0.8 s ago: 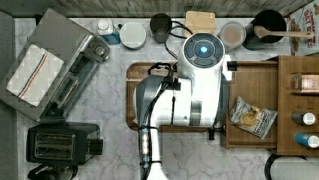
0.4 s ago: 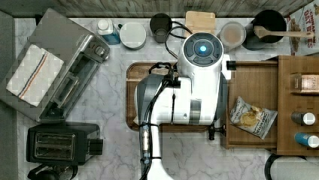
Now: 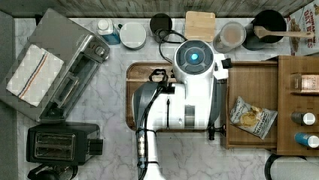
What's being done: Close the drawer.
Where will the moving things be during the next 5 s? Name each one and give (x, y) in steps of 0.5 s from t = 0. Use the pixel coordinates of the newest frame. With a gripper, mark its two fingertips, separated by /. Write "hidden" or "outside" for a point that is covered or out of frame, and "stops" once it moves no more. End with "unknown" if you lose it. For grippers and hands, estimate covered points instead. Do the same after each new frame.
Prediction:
wooden drawer with black handle: (250, 104) (250, 104) (250, 104) (250, 104) (252, 104) (255, 104) (276, 104) (296, 104) stops
gripper: (192, 83)/(188, 80) (190, 86)/(185, 85) (191, 92)/(186, 92) (191, 93)/(187, 93) (197, 96)/(193, 96) (212, 99)/(208, 99) (234, 100)/(230, 100) (259, 100)/(255, 101) stops

